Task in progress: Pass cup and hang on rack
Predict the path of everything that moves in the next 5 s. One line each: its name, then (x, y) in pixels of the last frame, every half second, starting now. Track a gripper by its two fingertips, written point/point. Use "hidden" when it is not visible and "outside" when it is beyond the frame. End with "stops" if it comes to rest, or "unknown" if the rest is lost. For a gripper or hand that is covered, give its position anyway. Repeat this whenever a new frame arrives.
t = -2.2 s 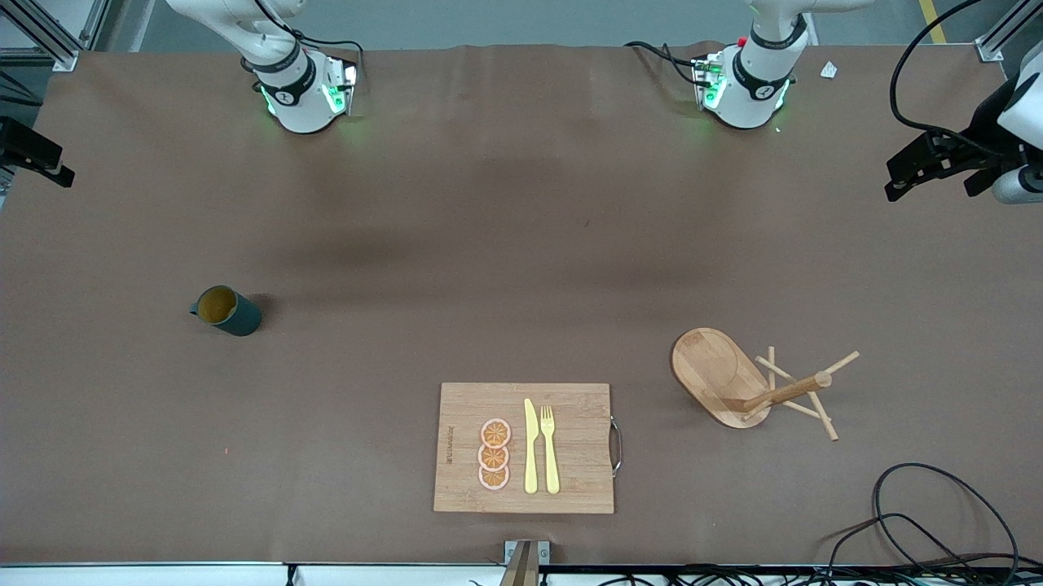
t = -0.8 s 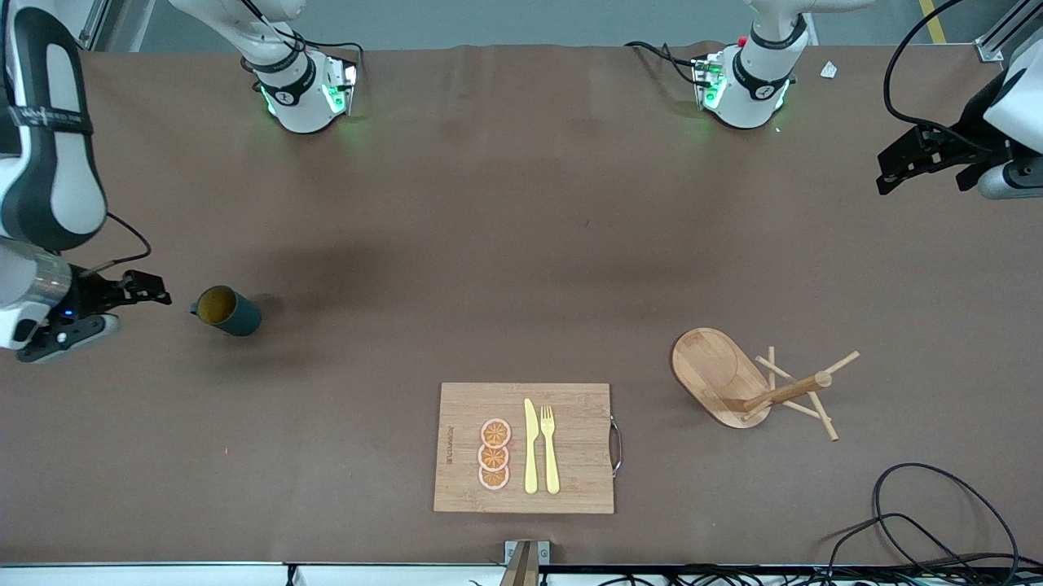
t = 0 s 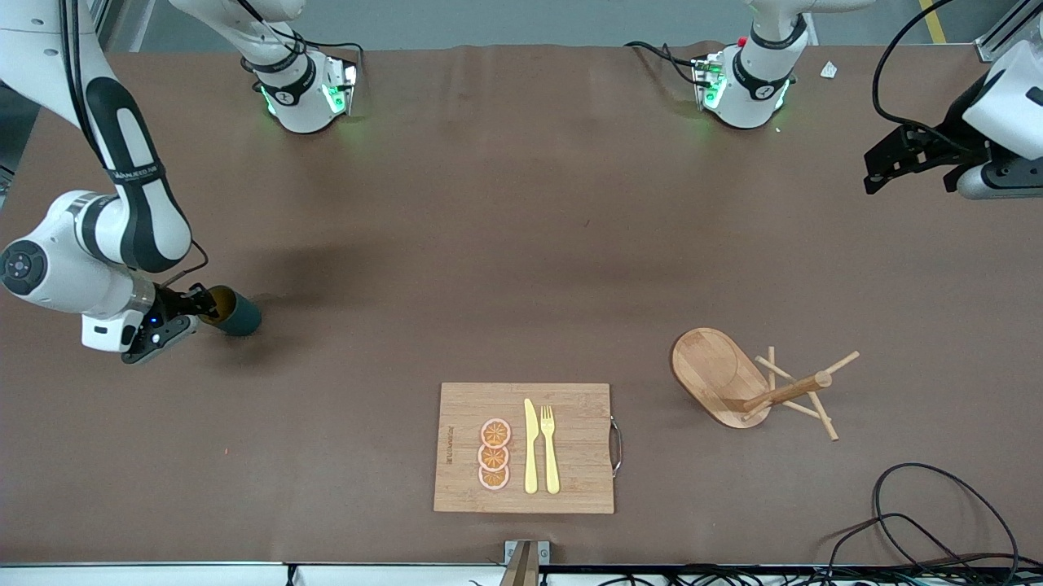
dark teal cup: (227, 311) (237, 308) (354, 285) (472, 263) (520, 270) (531, 272) stops
robot's left gripper: (869, 189)/(942, 187) (865, 186)/(938, 185) (867, 184)/(941, 182) (865, 183)/(938, 182) (850, 181)/(925, 181) (830, 183)/(904, 184) (769, 191)/(838, 187) (713, 202)/(777, 192) (632, 227)/(689, 210) (549, 254)/(593, 224) (509, 274)/(542, 242)
robot's right gripper: (191, 328)/(213, 313) (216, 318)/(217, 317) (308, 296)/(310, 295) (455, 266)/(457, 266) (502, 275)/(503, 275) (513, 276)/(515, 275) (496, 282)/(525, 277) (387, 283)/(439, 280) (219, 308)/(273, 312) (97, 309)/(155, 313) (67, 295)/(126, 301)

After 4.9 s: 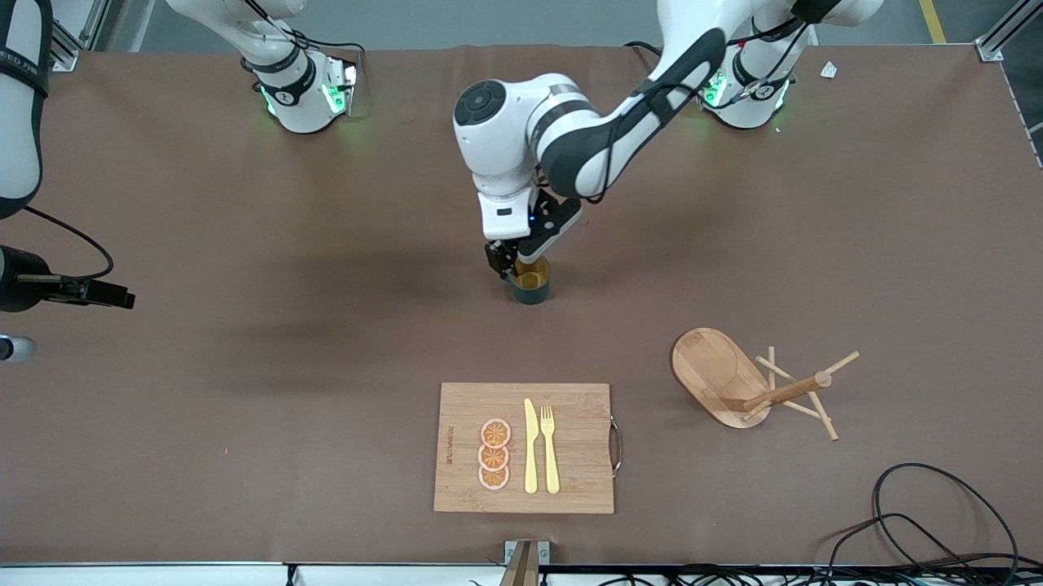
robot's left gripper: (515, 272)/(549, 240) (497, 270)/(523, 238) (497, 270)/(517, 238) (498, 266)/(515, 238) (502, 266)/(518, 239) (511, 260)/(526, 235) (504, 252)/(520, 232) (503, 258)/(520, 240) (505, 263)/(521, 247) (507, 267)/(522, 252) (513, 265)/(521, 258)
robot's right gripper: (70, 296)/(128, 302) (81, 283)/(141, 286) (56, 251)/(121, 254) (23, 207)/(92, 210) (12, 190)/(82, 193) (19, 181)/(89, 185) (22, 173)/(91, 176) (19, 179)/(89, 182) stops

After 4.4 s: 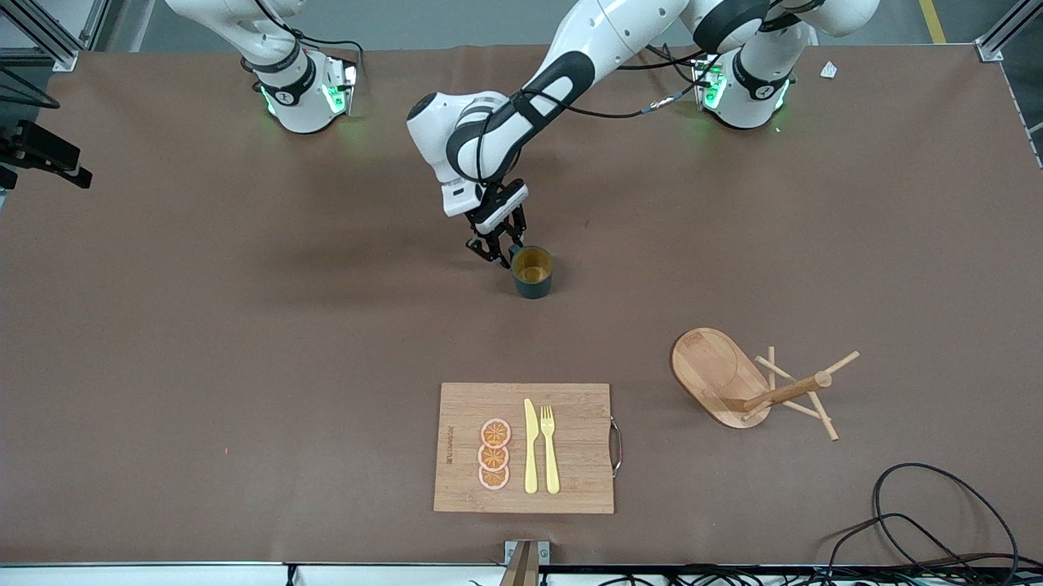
dark teal cup: (531, 272) (529, 276) (527, 280) (545, 288) (575, 298) (615, 314) (673, 342) (698, 352) (712, 356) (725, 358) (746, 359)
robot's left gripper: (507, 266)/(522, 252) (513, 265)/(521, 258) (508, 267)/(515, 261) (510, 276)/(517, 269) (534, 277)/(541, 268) (583, 292)/(589, 282) (659, 326)/(662, 314) (701, 339)/(703, 327) (713, 342)/(715, 330) (729, 344)/(730, 332) (759, 346)/(759, 334)

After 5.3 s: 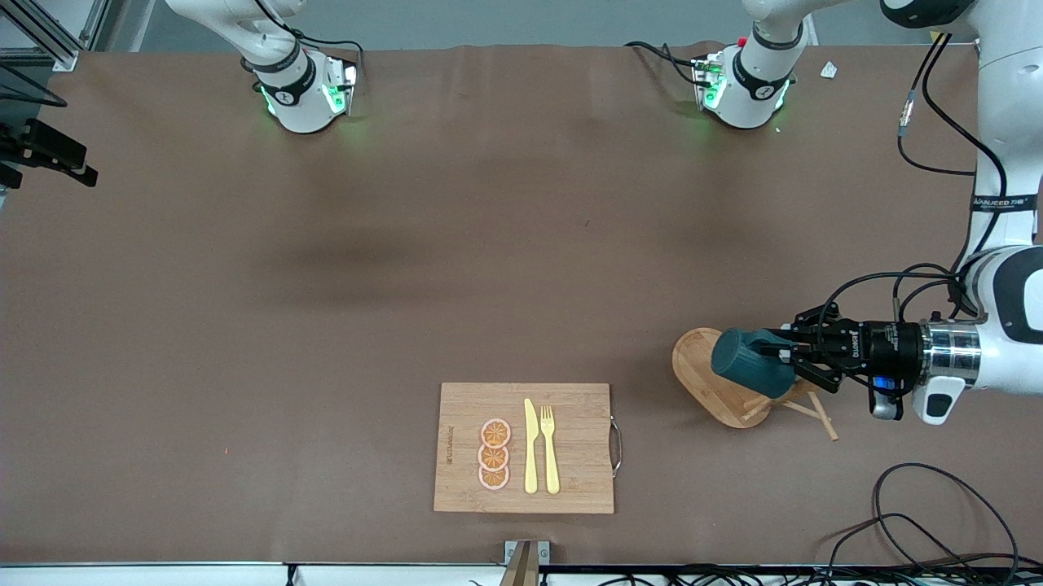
robot's left gripper: (761, 348)/(761, 336) (771, 349)/(771, 338) (772, 352)/(772, 341) (778, 358)/(777, 347) (784, 378)/(781, 342) (805, 383)/(798, 332) (766, 346)/(775, 303) (746, 319)/(776, 286) (772, 301)/(820, 276) (850, 263)/(917, 254) (908, 209)/(980, 202)

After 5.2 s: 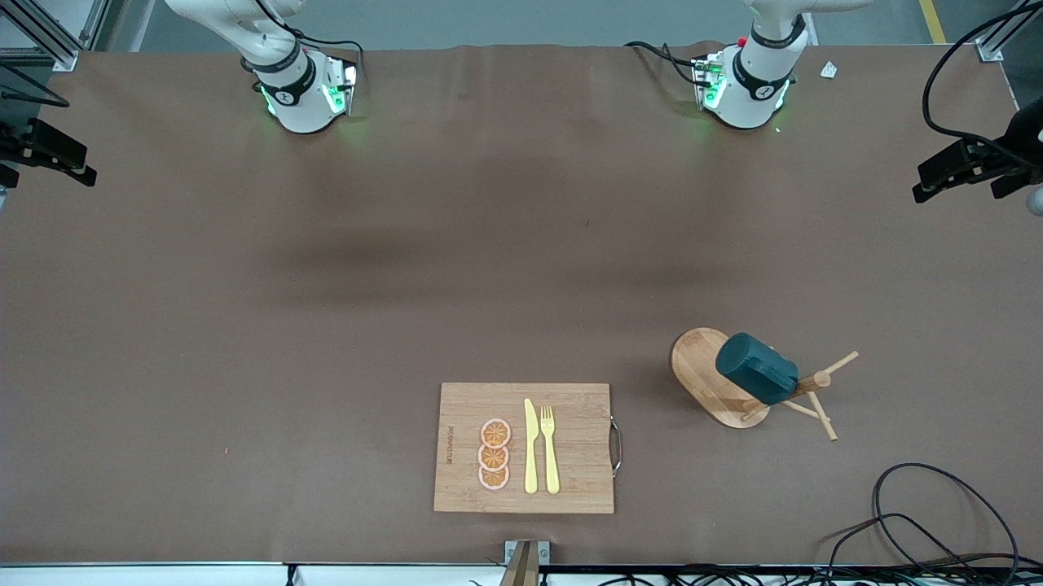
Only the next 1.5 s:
robot's left gripper: (917, 197)/(990, 193) (893, 176)/(963, 175) (880, 165)/(951, 166) (879, 164)/(950, 166)

